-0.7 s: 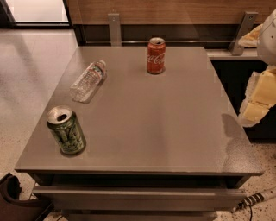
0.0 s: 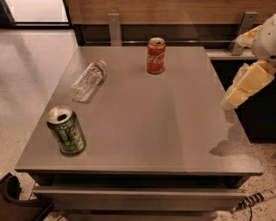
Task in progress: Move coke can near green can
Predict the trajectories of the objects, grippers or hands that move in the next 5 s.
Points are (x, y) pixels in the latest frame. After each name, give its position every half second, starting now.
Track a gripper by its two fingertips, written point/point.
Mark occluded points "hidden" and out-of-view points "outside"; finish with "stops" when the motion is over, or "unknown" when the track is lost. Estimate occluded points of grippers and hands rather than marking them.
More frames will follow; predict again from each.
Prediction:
robot gripper with yellow fingers: (225, 105)/(237, 40) (210, 86)/(233, 40) (200, 76)/(227, 40) (191, 71)/(219, 39) (181, 67)/(208, 39) (170, 64)/(196, 39) (158, 61)/(183, 38) (152, 61)/(176, 38) (149, 57)/(164, 41) (147, 54)/(154, 45) (145, 54)/(152, 45)

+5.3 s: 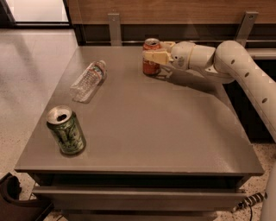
red Coca-Cola can: (151, 57) (155, 55) (160, 52) (168, 53) (165, 66) (154, 81) (135, 96) (123, 108) (115, 120) (114, 124) (114, 126)
robot gripper with yellow fingers: (144, 55)/(151, 45) (149, 53)/(156, 43) (154, 50)/(160, 40) (160, 52)/(168, 40) (157, 65)/(165, 51) (146, 82)/(154, 64) (128, 101)/(135, 76) (117, 115)/(118, 88) (109, 128)/(109, 98) (108, 131)/(107, 103) (110, 134)/(109, 106)

